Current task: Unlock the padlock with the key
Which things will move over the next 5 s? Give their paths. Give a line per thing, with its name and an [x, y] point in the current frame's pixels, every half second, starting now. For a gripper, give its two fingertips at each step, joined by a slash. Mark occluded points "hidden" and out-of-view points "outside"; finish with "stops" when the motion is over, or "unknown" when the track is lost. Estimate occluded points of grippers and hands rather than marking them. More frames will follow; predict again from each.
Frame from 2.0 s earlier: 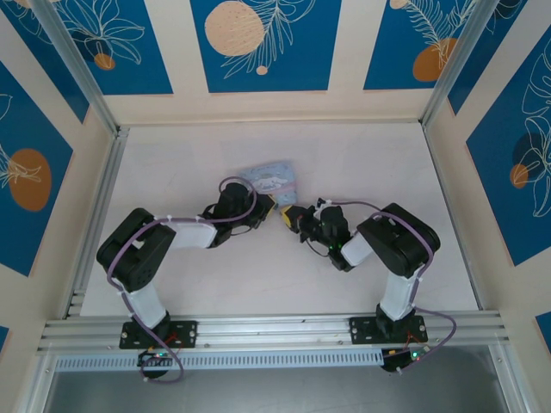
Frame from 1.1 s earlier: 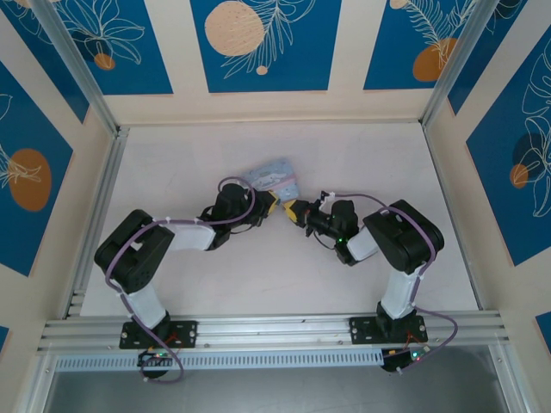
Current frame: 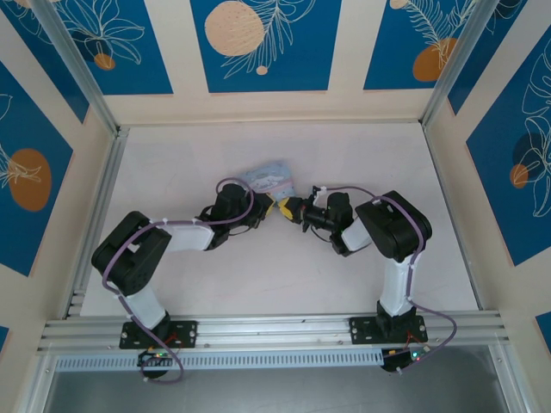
light blue cartoon tin box: [267, 186] [273, 191] [279, 199] [279, 202] [280, 203] [285, 203] [286, 202] [287, 201] [286, 203] [286, 205] [282, 199]
small blue padlock: [276, 204] [280, 210] [283, 218] [283, 222] [283, 223] [285, 222] [285, 221] [285, 221] [283, 225] stops
small silver key: [282, 209] [285, 217] [287, 225] [286, 229] [287, 231] [288, 231] [288, 230] [288, 230] [287, 234] stops
robot's left gripper: [275, 204]/[275, 203] [281, 211]/[282, 210] [282, 221]/[283, 220] [281, 223]/[282, 222] [285, 224]/[286, 223] [288, 223]/[288, 222] [288, 221]/[289, 220] [287, 221]/[288, 220] [278, 233]/[285, 228] [260, 232]/[279, 220] [244, 225]/[265, 212]
robot's right gripper: [279, 203]/[279, 203] [285, 198]/[286, 209] [294, 206]/[299, 215] [291, 220]/[299, 220] [286, 226]/[296, 223] [287, 231]/[296, 228] [289, 228]/[293, 227] [284, 230]/[297, 226] [290, 236]/[304, 237] [286, 232]/[299, 237] [286, 209]/[297, 213]

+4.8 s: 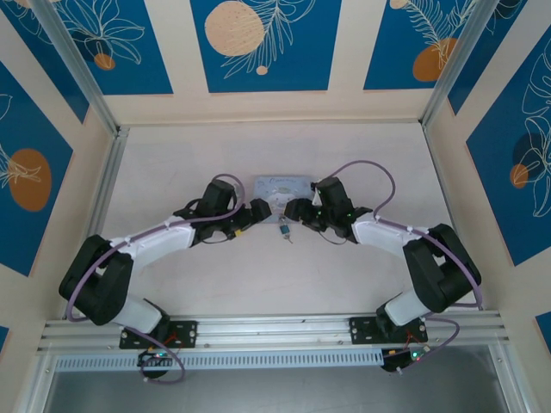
light blue cartoon tin box: [282, 200] [282, 197] [281, 197] [281, 197] [282, 198] [283, 195] [284, 193] [285, 186] stops
small blue padlock: [284, 227] [283, 225] [283, 225] [285, 225] [287, 225] [283, 225] [280, 220] [275, 210] stops
small silver key: [288, 237] [287, 236] [287, 236] [287, 236] [287, 237] [282, 234] [276, 230] [269, 219] [266, 216] stops
robot's left gripper: [247, 226]/[269, 213] [242, 220]/[263, 206] [242, 218]/[263, 205] [241, 217]/[261, 203] [237, 210]/[260, 199] [234, 213]/[258, 204] [235, 212]/[260, 202] [235, 220]/[259, 210] [234, 214]/[258, 204] [234, 201]/[259, 191] [233, 200]/[259, 191]
robot's right gripper: [287, 211]/[299, 217] [285, 225]/[296, 227] [280, 227]/[288, 228] [284, 229]/[285, 229] [287, 230]/[287, 230] [284, 227]/[284, 228] [280, 223]/[281, 224] [274, 215]/[274, 215] [279, 222]/[279, 222] [296, 238]/[297, 238] [297, 219]/[299, 222]

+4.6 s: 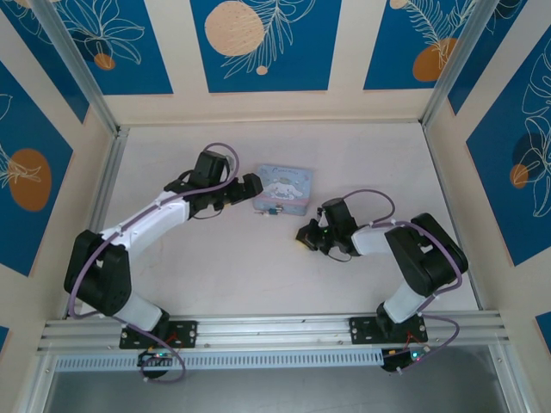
light blue cartoon tin box: [282, 189] [283, 186] [283, 183] [283, 180] [284, 179] [284, 179] stops
small blue padlock: [274, 211] [276, 209] [278, 207] [281, 205] [280, 204] [278, 203] [277, 202] [281, 201] [285, 201] stops
small silver key: [262, 213] [265, 212] [267, 212] [270, 212] [270, 211] [270, 211] [269, 210] [274, 210] [279, 210] stops
robot's left gripper: [234, 199]/[259, 189] [233, 199]/[259, 190] [236, 193]/[262, 184] [239, 184]/[265, 178] [237, 182]/[263, 177] [237, 186]/[264, 181] stops
robot's right gripper: [297, 238]/[298, 238] [297, 215]/[300, 217] [305, 187]/[310, 192] [282, 207]/[297, 215] [275, 208]/[296, 211] [274, 210]/[295, 213] [272, 207]/[293, 210] [282, 202]/[301, 207] [286, 192]/[304, 199] [285, 194]/[299, 200] [279, 195]/[290, 199]

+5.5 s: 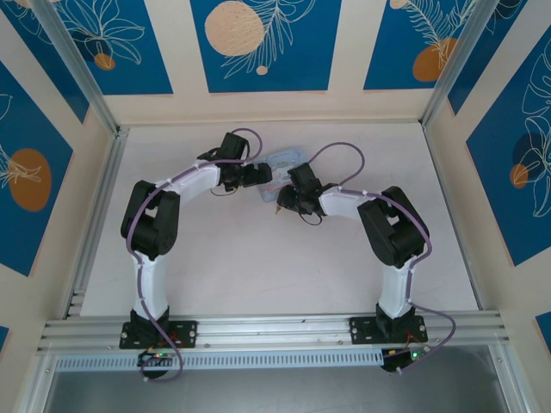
light blue cartoon tin box: [283, 175] [284, 174] [285, 172] [291, 172] [296, 172] stops
small blue padlock: [285, 200] [288, 200] [295, 194] [303, 191] [311, 189] stops
small silver key: [278, 209] [282, 207] [291, 200] [299, 199] [307, 197] stops
robot's left gripper: [242, 185]/[267, 179] [242, 185]/[267, 179] [243, 185]/[268, 179] [245, 186]/[270, 179] [246, 186]/[270, 179] [241, 196]/[265, 189] [245, 188]/[271, 182] [262, 184]/[288, 179] stops
robot's right gripper: [284, 199]/[293, 202] [289, 199]/[292, 200] [293, 190]/[294, 191] [301, 184]/[301, 184] [309, 188]/[309, 188] [320, 201]/[320, 201] [328, 192]/[336, 200] [323, 182]/[330, 190] [314, 189]/[326, 198] [312, 194]/[328, 200] [310, 190]/[325, 195]

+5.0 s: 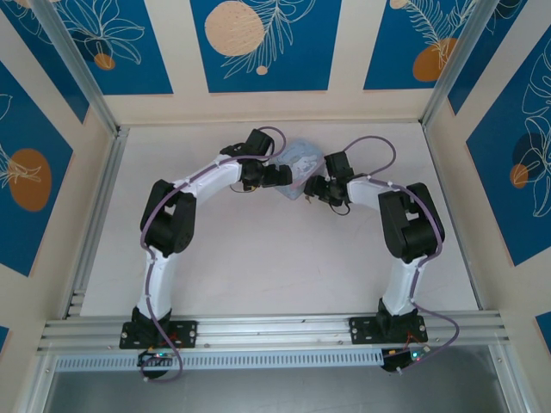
light blue cartoon tin box: [296, 169] [296, 169] [296, 169] [283, 172] [270, 181] [275, 189] [263, 184] [261, 183] [260, 183] [260, 183] [261, 178]
small blue padlock: [310, 187] [310, 183] [310, 183] [297, 188] [278, 201] [275, 211] [268, 207] [265, 205] [264, 205] [264, 205] [270, 208]
small silver key: [307, 198] [307, 195] [307, 195] [294, 198] [270, 208] [265, 215] [261, 218] [256, 213] [255, 212] [256, 213] [261, 209]
robot's left gripper: [261, 186]/[287, 182] [260, 186]/[287, 183] [259, 185]/[285, 182] [239, 190]/[266, 186] [221, 201]/[248, 196] [222, 200]/[249, 194] [231, 199]/[257, 194] [236, 199]/[262, 193] [229, 181]/[255, 174] [225, 186]/[251, 180] [225, 188]/[251, 181]
robot's right gripper: [310, 190]/[325, 196] [329, 179]/[341, 189] [323, 134]/[333, 145] [299, 152]/[307, 159] [283, 168]/[292, 174] [290, 186]/[304, 195] [279, 171]/[292, 181] [298, 175]/[313, 188] [267, 206]/[281, 212] [258, 208]/[276, 211] [275, 200]/[290, 204]

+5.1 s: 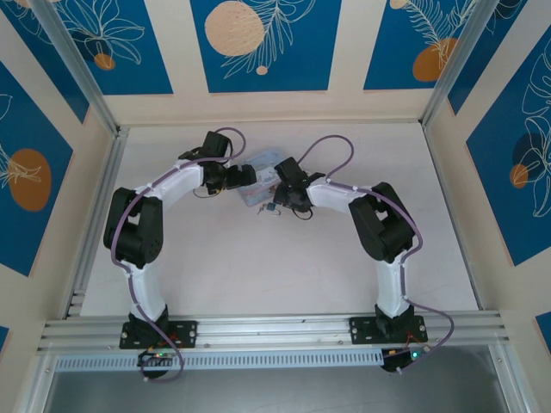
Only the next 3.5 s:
small blue padlock: [272, 208] [272, 208] [286, 214] [300, 220] [313, 226] stops
small silver key: [262, 208] [262, 208] [275, 212] [289, 216] [303, 220] stops
robot's left gripper: [225, 188]/[251, 181] [224, 188]/[250, 181] [224, 188]/[250, 181] [224, 187]/[250, 180] [213, 180]/[240, 174] [164, 189]/[196, 189] [164, 201]/[194, 204] [167, 199]/[196, 202]
robot's right gripper: [281, 198]/[295, 202] [272, 199]/[286, 201] [276, 206]/[282, 206] [307, 220]/[313, 220] [326, 195]/[354, 205] [360, 182]/[390, 192] [363, 197]/[393, 204] [351, 193]/[378, 194]

